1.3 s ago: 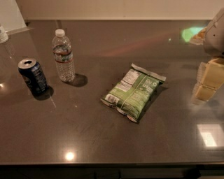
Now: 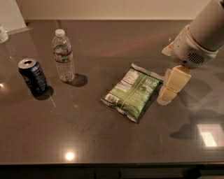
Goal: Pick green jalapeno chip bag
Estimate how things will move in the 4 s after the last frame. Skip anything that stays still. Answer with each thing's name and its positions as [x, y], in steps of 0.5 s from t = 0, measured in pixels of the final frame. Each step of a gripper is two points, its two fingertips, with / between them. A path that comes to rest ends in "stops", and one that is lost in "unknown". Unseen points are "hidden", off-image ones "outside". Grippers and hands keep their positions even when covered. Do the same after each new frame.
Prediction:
green jalapeno chip bag: [133, 92] [133, 92] [133, 92] [132, 92] [132, 93] [131, 92] [129, 91] [135, 85] [139, 73]
robot gripper: [162, 103]/[163, 52] [153, 104]/[155, 58] [145, 109]/[146, 66] [144, 109]/[145, 69] [142, 109]/[143, 72] [141, 99]/[142, 78] [140, 88]/[141, 84] [146, 80]/[146, 76] [151, 66]/[152, 62]

